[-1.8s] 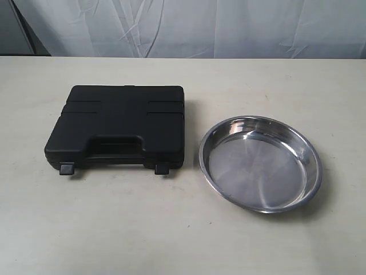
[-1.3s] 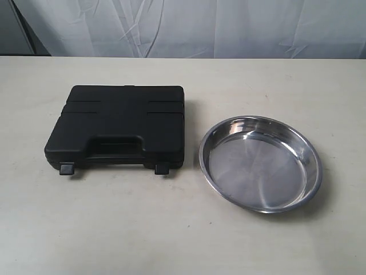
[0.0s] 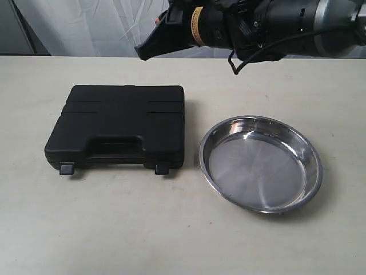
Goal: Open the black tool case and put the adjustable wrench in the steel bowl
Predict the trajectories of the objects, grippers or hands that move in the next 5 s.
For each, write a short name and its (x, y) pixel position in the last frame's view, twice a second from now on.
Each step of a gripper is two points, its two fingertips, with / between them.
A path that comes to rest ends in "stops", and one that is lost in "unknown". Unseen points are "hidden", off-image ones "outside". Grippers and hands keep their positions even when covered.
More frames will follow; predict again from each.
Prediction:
black tool case: (117, 128) (117, 128) (117, 128) (117, 128) (117, 128) (117, 128) (121, 129) (124, 133) (124, 135) (113, 146) (105, 155)
robot's right gripper: (164, 25)/(164, 25) (186, 101)/(186, 101) (122, 159)/(123, 159) (112, 146)/(112, 146) (113, 154)/(119, 145) (114, 166)/(126, 145) (122, 168)/(126, 159) (114, 177)/(124, 161) (115, 171)/(120, 164) (97, 149)/(103, 142) (84, 139)/(90, 131)

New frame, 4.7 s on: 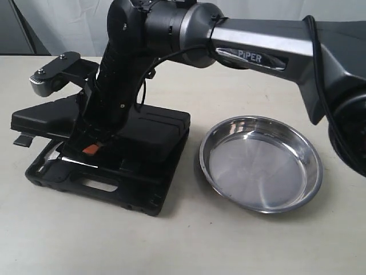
black tool case: (108, 152) (102, 158) (96, 165) (103, 157) (106, 165) (108, 168) stops
black-handled adjustable wrench: hidden (115, 164) (99, 188) (91, 194) (87, 188) stops
robot's right gripper: (83, 151)/(90, 143) (84, 128)/(90, 119) (65, 98)/(72, 90) (138, 47)/(144, 40) (162, 56)/(167, 49) (136, 59)/(140, 57) (53, 150)/(55, 148) (83, 143)/(84, 142) (121, 152)/(121, 152) (102, 209)/(102, 209) (21, 192)/(21, 192)

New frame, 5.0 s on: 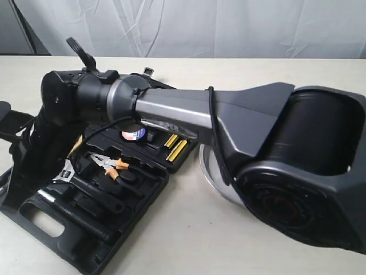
black-handled adjustable wrench: (86, 186) (86, 186) (86, 186) (85, 187) (83, 191) (84, 190) (83, 184) (89, 150) (169, 111) (252, 144) (260, 162)
robot's right gripper: (21, 192)/(21, 192) (97, 148)/(97, 148) (69, 187)/(78, 176) (74, 187)/(94, 167) (63, 191)/(86, 171) (71, 201)/(90, 184) (74, 191)/(84, 181) (66, 168)/(77, 157) (161, 107)/(172, 101) (246, 144)/(258, 140) (253, 154)/(265, 151)

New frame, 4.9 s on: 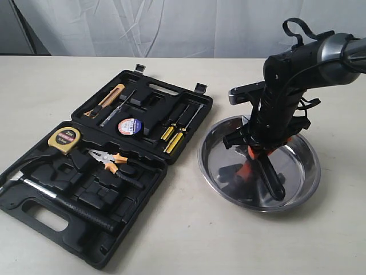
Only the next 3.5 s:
black-handled adjustable wrench: (261, 160) (257, 170) stops
robot's right gripper: (254, 155)/(265, 152) (248, 158)/(267, 152) (265, 116)/(267, 116) (314, 100)/(315, 99) outside outside outside outside

